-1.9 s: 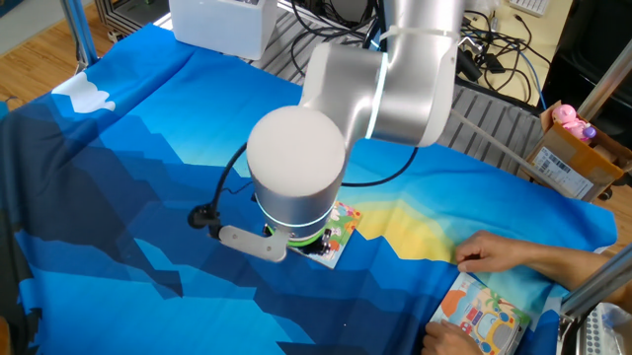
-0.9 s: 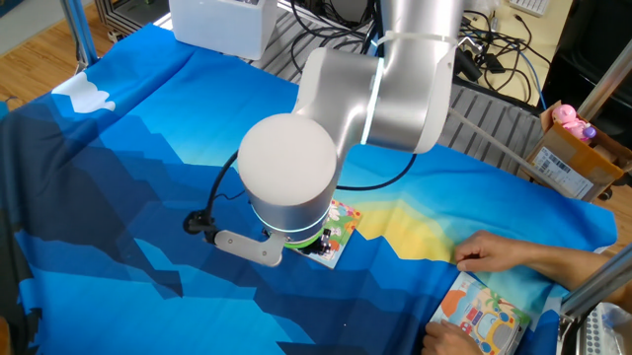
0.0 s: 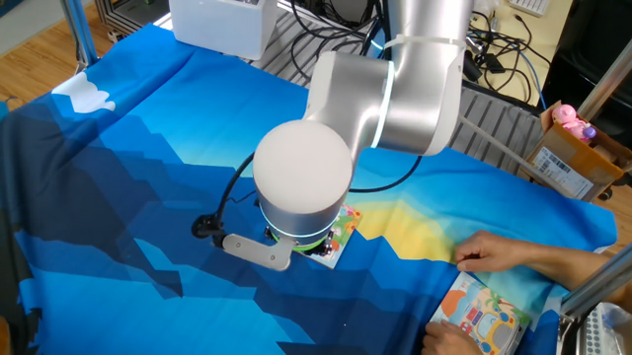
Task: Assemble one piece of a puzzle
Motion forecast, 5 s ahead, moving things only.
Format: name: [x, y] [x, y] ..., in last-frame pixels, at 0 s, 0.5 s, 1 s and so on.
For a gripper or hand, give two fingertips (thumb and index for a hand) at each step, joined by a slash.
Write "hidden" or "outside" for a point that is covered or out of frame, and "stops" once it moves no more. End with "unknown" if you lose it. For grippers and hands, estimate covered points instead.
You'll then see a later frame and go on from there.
gripper: [314, 249]/[285, 240] [314, 248]/[285, 239] [307, 243]/[278, 234] [312, 243]/[284, 234] [313, 242]/[285, 233] [314, 242]/[286, 233] [312, 242]/[288, 234] stops

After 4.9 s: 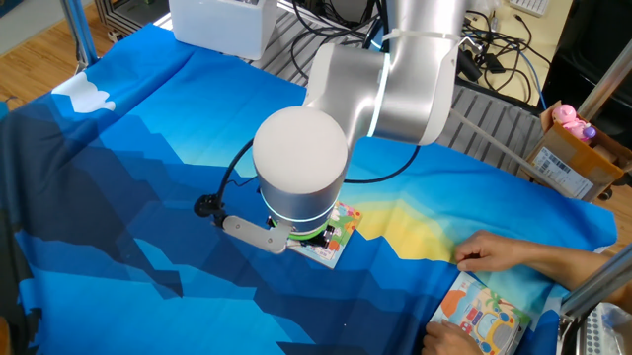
gripper: [306, 240]/[296, 236] [315, 243]/[292, 236] [315, 240]/[285, 227] [306, 239]/[293, 227] [307, 240]/[299, 225] [308, 244]/[302, 228] [306, 246]/[301, 230] [305, 247]/[299, 231] [304, 245]/[300, 233] stops

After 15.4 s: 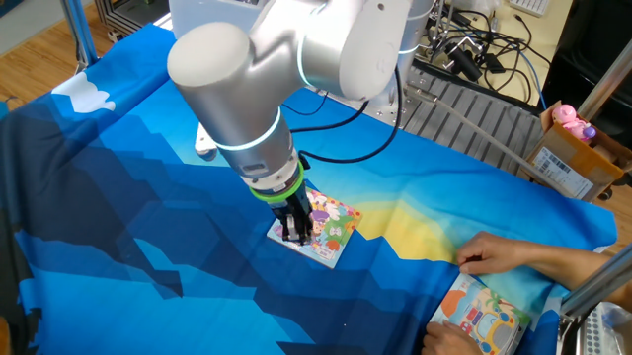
gripper: [309, 242]/[309, 229] [309, 235]/[309, 235] [308, 235]/[308, 235] [306, 233]/[306, 233] [296, 222]/[296, 222] [291, 220]/[291, 220] [291, 224]/[291, 224] [291, 226]/[291, 226] stops

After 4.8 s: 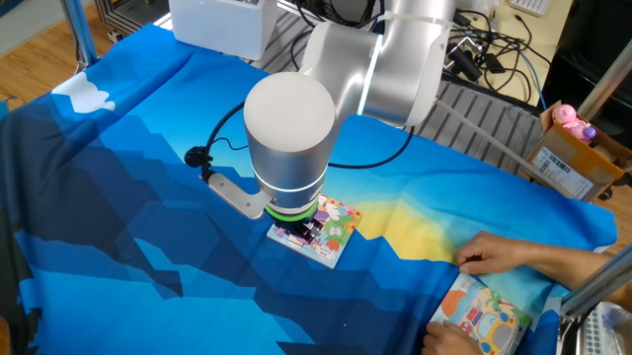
hand on the left: [444, 322]/[428, 326] [444, 322]/[428, 326] [444, 322]/[428, 326] [444, 322]/[428, 326] [445, 323]/[428, 327] [454, 328]/[434, 330] [442, 314]/[417, 315] [357, 279]/[329, 275] [321, 254]/[293, 247] [319, 240]/[293, 242] [311, 236]/[292, 242]

